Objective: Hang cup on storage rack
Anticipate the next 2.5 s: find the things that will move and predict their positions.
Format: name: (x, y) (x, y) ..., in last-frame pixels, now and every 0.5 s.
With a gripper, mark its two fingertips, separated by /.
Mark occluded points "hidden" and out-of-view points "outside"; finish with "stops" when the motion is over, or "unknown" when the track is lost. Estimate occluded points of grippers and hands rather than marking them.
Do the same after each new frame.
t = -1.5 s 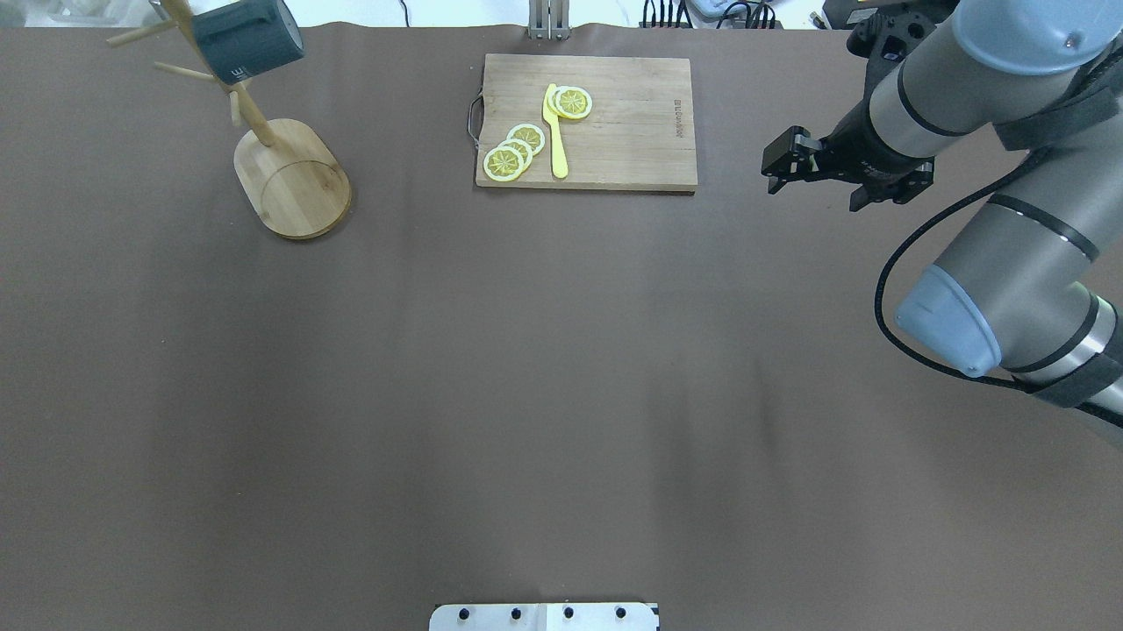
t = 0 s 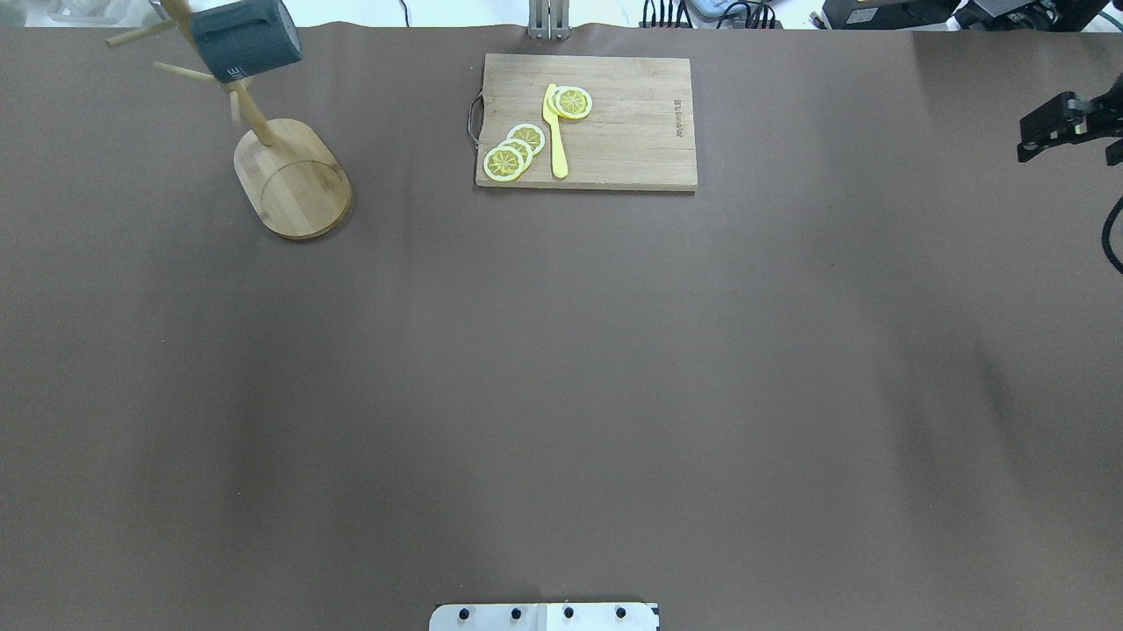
robot's right gripper: (1033, 152)/(1116, 154) outside outside outside stops

